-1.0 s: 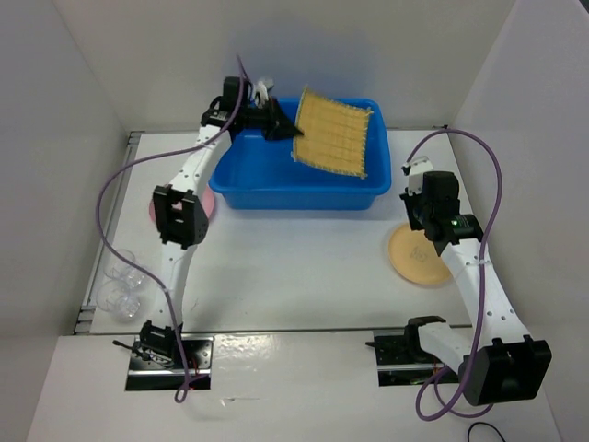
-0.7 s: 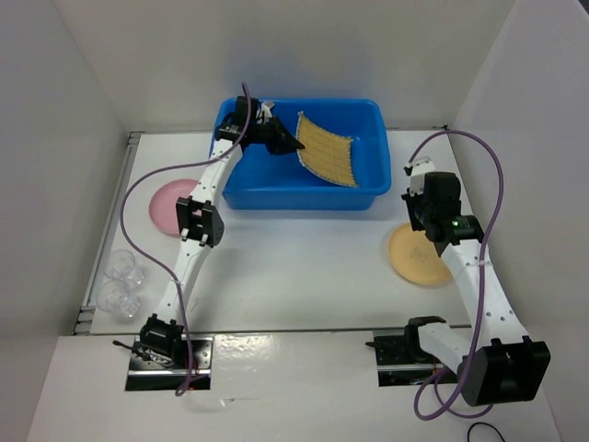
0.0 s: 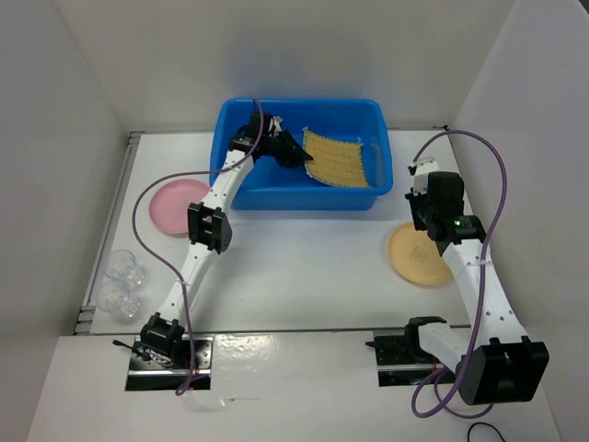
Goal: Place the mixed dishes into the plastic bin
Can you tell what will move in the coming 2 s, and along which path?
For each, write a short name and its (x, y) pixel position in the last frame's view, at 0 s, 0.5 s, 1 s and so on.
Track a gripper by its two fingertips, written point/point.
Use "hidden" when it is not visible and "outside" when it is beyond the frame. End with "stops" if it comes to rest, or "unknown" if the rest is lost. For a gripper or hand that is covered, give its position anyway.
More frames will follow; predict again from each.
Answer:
robot's left gripper: (310, 164)/(313, 159) (274, 157)/(294, 140) (127, 149)/(150, 124) (138, 213)/(155, 188) (134, 222)/(153, 198)

